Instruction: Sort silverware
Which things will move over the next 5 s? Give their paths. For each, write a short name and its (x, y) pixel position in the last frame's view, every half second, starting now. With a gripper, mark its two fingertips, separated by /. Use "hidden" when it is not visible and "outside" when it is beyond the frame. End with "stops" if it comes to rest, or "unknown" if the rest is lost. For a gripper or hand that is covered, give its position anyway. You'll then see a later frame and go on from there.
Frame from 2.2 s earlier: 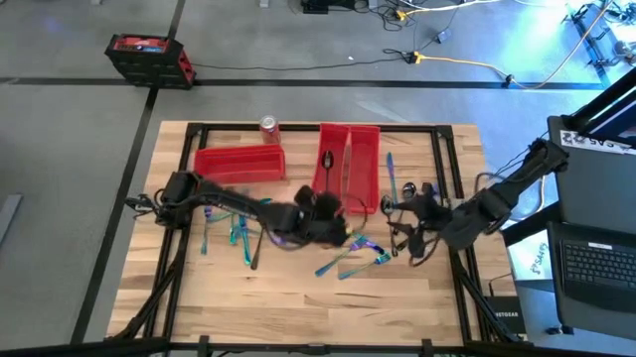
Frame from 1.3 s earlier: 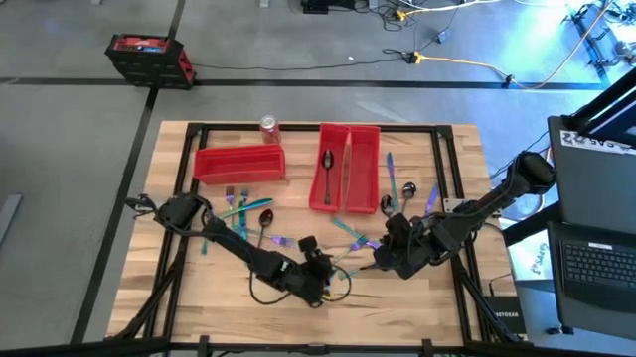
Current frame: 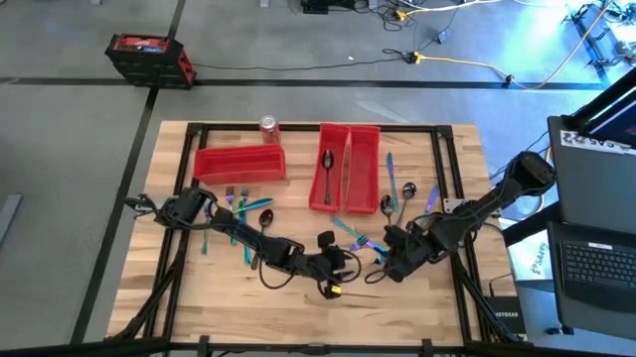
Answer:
robot's left gripper: (352, 260)/(353, 271) (349, 264)/(351, 275) (354, 264)/(356, 275) (351, 262)/(355, 272) (353, 263)/(357, 273) (345, 274)/(350, 280) (355, 280)/(360, 282) (352, 277)/(358, 277) (353, 272)/(359, 270) stops

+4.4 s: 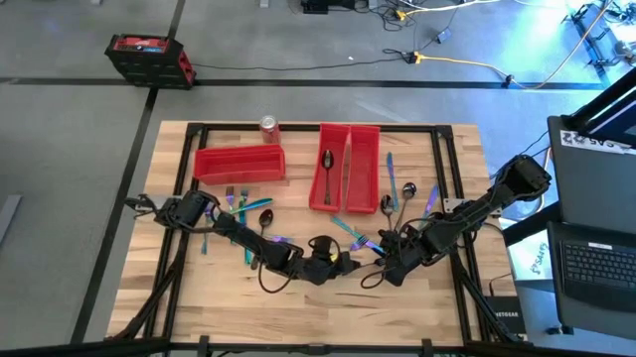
iridescent fork: (362, 266) (362, 267) (362, 268) (362, 268) (361, 265) (361, 264) (361, 263) (361, 263) (361, 263) (362, 261) (364, 252)
robot's right gripper: (387, 257)/(387, 257) (387, 257)/(387, 257) (387, 257)/(387, 257) (387, 256)/(387, 256) (387, 257)/(387, 257) (387, 258)/(387, 258) (388, 258)/(388, 258) (388, 258)/(388, 258) (388, 259)/(388, 259) (379, 263)/(381, 258) (378, 232)/(384, 221)

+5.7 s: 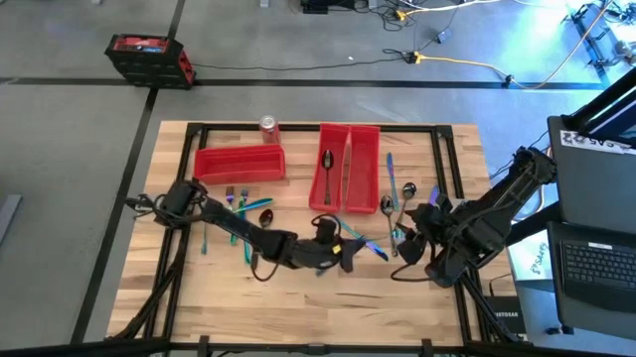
iridescent fork: (368, 240) (327, 205) (282, 170) (261, 152) (256, 151) (243, 154) (237, 158) (232, 160) (233, 160) (242, 164) (241, 165)
robot's left gripper: (365, 242)/(365, 242) (323, 210)/(323, 210) (266, 174)/(266, 174) (251, 162)/(251, 162) (247, 160)/(247, 160) (228, 158)/(228, 158) (225, 161)/(225, 161) (227, 163)/(227, 163) (230, 163)/(230, 163) (234, 165)/(234, 165) (236, 161)/(236, 161)
robot's right gripper: (397, 223)/(404, 213) (397, 221)/(404, 211) (397, 220)/(405, 210) (390, 200)/(400, 192) (356, 175)/(366, 169) (335, 182)/(344, 174) (327, 170)/(335, 161) (327, 164)/(334, 155) (329, 157)/(336, 147) (325, 158)/(331, 149) (325, 158)/(331, 149)

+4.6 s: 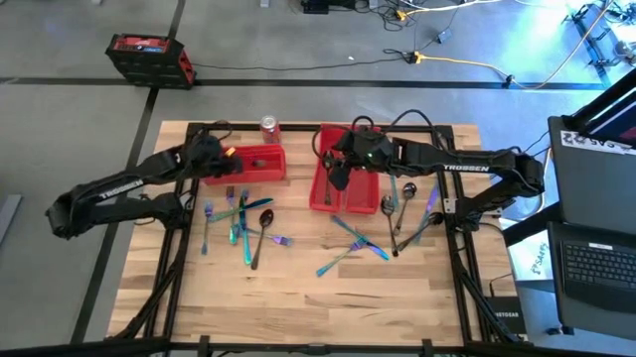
robot's left gripper: (236, 165)/(236, 165) (236, 160)/(236, 160) (231, 162)/(235, 161) (221, 163)/(227, 163) (214, 164)/(220, 164) (233, 141)/(238, 142) (272, 181)/(272, 188) (293, 229)/(291, 236) (305, 260)/(302, 267) stops
robot's right gripper: (325, 158)/(331, 148) (325, 158)/(331, 149) (323, 160)/(329, 151) (323, 162)/(328, 152) (323, 162)/(328, 152) (323, 166)/(328, 155) (331, 195)/(334, 185) (343, 223)/(348, 213) (360, 231)/(360, 231) (364, 239)/(364, 239) (366, 235)/(366, 235)

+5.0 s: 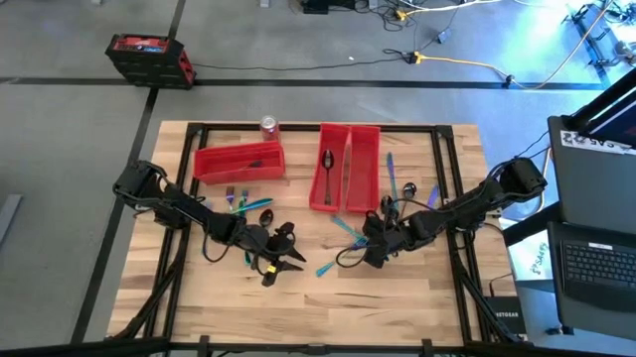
robot's left gripper: (306, 262)/(304, 269) (308, 260)/(306, 267) (303, 258)/(304, 264) (298, 265)/(301, 266) (296, 263)/(299, 261) (309, 271)/(316, 269) (306, 266)/(314, 263) (310, 260)/(318, 257) stops

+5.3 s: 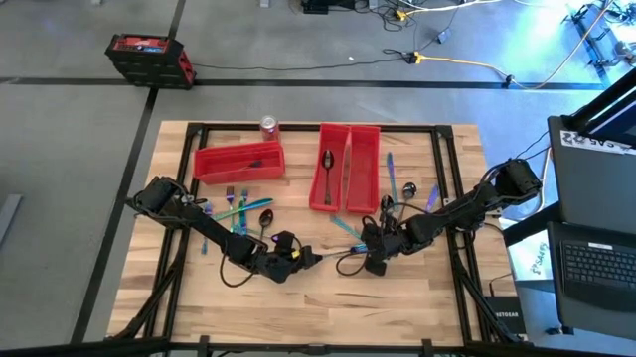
robot's left gripper: (316, 260)/(322, 258) (315, 255)/(322, 254) (316, 255)/(322, 253) (317, 255)/(323, 253) (316, 256)/(323, 254) (319, 257)/(325, 254) (321, 254)/(324, 253) (321, 253)/(323, 252) (325, 250)/(325, 249) stops
robot's right gripper: (366, 246)/(366, 246) (366, 246)/(366, 246) (366, 246)/(366, 246) (366, 246)/(366, 246) (366, 245)/(366, 245) (366, 246)/(366, 246) (366, 246)/(366, 246) (366, 246)/(366, 246) (366, 245)/(366, 245) (362, 243)/(362, 241) (367, 231)/(374, 219)

